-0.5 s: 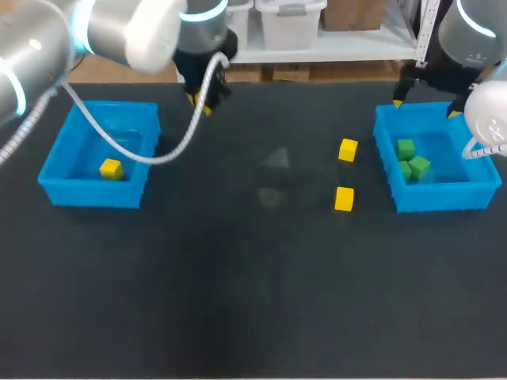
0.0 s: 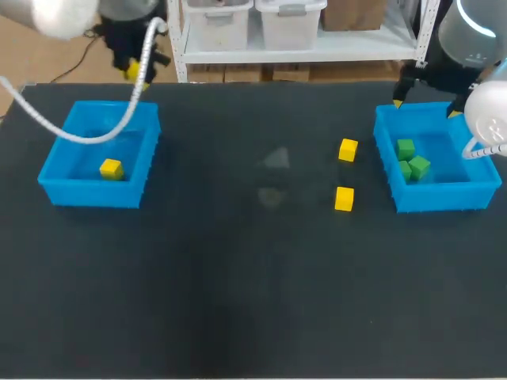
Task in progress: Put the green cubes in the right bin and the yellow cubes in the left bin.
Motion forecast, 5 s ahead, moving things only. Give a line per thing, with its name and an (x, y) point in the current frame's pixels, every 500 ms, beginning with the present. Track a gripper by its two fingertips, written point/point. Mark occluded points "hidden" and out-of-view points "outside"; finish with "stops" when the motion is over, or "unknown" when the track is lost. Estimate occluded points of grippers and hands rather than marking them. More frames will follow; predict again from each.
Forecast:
yellow cube: (136, 73) (120, 101) (105, 128) (101, 134) (101, 134) (101, 134) hidden hidden hidden hidden (101, 134)
yellow cube: (344, 199) (344, 199) (344, 199) (344, 199) (344, 199) (344, 199) (344, 199) (341, 193) (299, 173) (204, 143) (109, 113)
robot's left gripper: (129, 77)/(143, 84) (87, 118)/(102, 125) (128, 98)/(165, 121) (248, 116)/(275, 145) (311, 148)/(325, 183) (311, 173)/(313, 209) (339, 182)/(343, 217) (341, 191)/(343, 215) (322, 153)/(326, 165) (215, 84)/(225, 95) (92, 89)/(105, 95)

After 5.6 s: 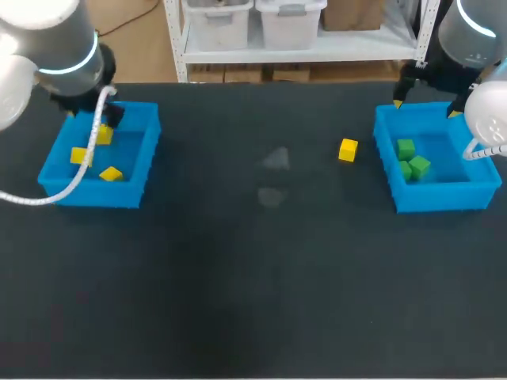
yellow cube: (348, 150) (348, 150) (348, 150) (348, 150) (348, 150) (348, 150) (347, 150) (339, 136) (309, 107) (204, 68) (95, 92)
robot's left gripper: (76, 114)/(107, 127) (186, 82)/(221, 108) (280, 113)/(310, 137) (315, 121)/(352, 134) (319, 133)/(355, 143) (325, 139)/(361, 151) (326, 146)/(362, 161) (337, 149)/(355, 157) (313, 108)/(325, 114) (200, 64)/(214, 68) (89, 93)/(105, 94)

